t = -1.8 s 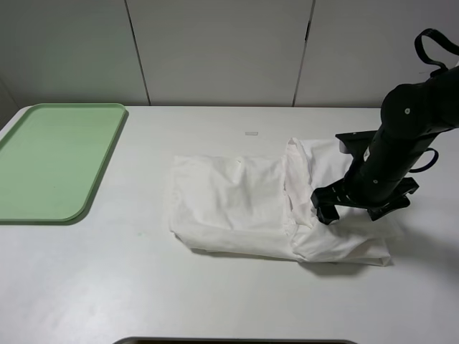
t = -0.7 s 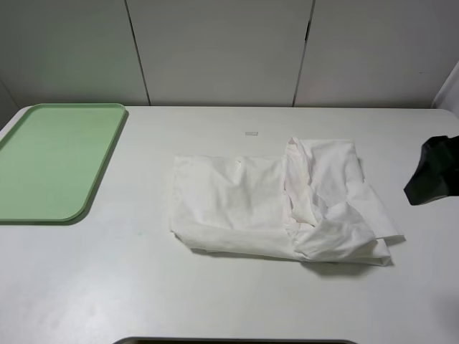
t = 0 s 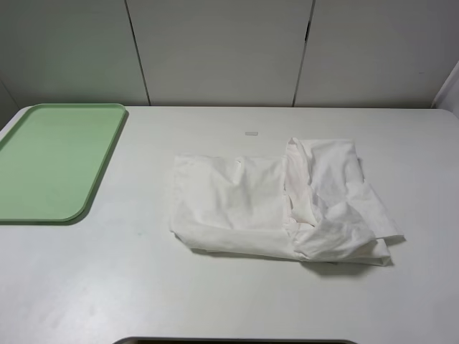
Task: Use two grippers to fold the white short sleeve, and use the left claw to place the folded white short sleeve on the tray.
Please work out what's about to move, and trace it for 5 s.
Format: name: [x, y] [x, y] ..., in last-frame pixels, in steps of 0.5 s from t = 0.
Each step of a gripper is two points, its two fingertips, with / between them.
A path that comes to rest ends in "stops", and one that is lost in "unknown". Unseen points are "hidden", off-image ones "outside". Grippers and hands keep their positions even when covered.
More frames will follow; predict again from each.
left gripper: outside outside outside outside outside outside outside outside outside [67, 163]/[121, 154] [134, 187]/[184, 182]

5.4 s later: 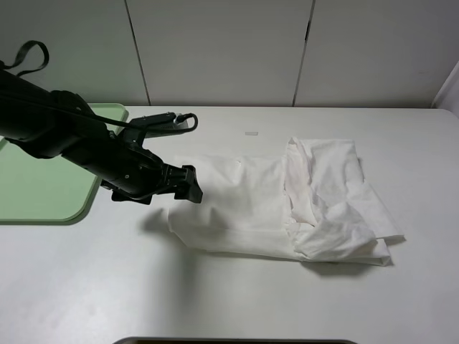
white short-sleeve shirt: [281, 205] [281, 205] [282, 205] [284, 205] [285, 205] [281, 203] [259, 200] [214, 199] [171, 201] [196, 211] [222, 218]
left gripper: [149, 201]/[199, 200] [162, 200]/[212, 199] [173, 198]/[224, 197] [187, 198]/[227, 197] [203, 200]/[218, 200] [205, 193]/[211, 193] [186, 175]/[193, 176] [150, 163]/[156, 164] [115, 156]/[122, 156] [172, 167]/[178, 168] [224, 175]/[232, 176]

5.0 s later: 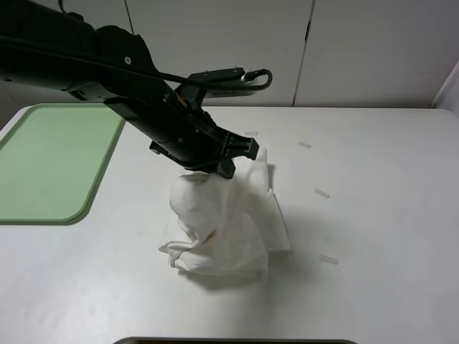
left gripper: [224, 175]/[232, 176] [220, 167]/[247, 169] [215, 158]/[261, 162] [202, 154]/[262, 159] [202, 172]/[263, 177] [222, 193]/[285, 198] [247, 209]/[310, 220] [262, 196]/[327, 209] [256, 166]/[322, 180] [215, 168]/[274, 186] [175, 160]/[232, 185]

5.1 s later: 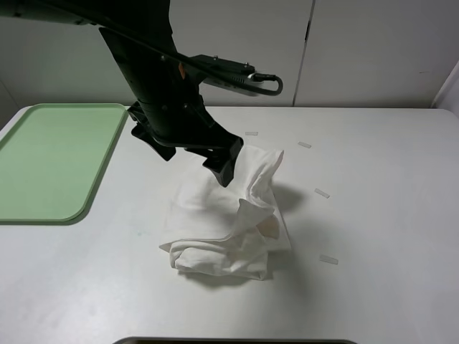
white short-sleeve shirt: [226, 214] [226, 214] [226, 214] [226, 214] [226, 213] [225, 213] [225, 213] [223, 211] [195, 205] [143, 194] [97, 186]
left gripper: [169, 158]/[226, 185] [145, 169]/[202, 191] [145, 195]/[203, 206] [150, 209]/[205, 212] [166, 208]/[205, 211] [181, 208]/[205, 210] [196, 207]/[204, 209] [190, 204]/[198, 206] [164, 192]/[170, 194] [114, 176]/[121, 178] [71, 169]/[78, 170]

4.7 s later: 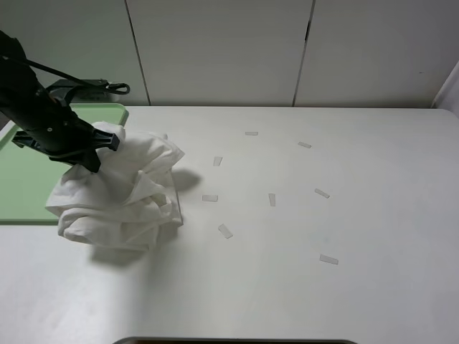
white short-sleeve shirt: [118, 188] [83, 184] [57, 173] [40, 164] [34, 166] [34, 167] [34, 167] [35, 167] stops
left gripper: [90, 170]/[97, 171] [57, 166]/[64, 168] [29, 158]/[36, 159] [8, 151]/[15, 152] [0, 147]/[19, 148] [0, 139]/[26, 142] [0, 164]/[31, 170] [7, 176]/[57, 184] [16, 172]/[70, 175] [4, 148]/[33, 144] outside

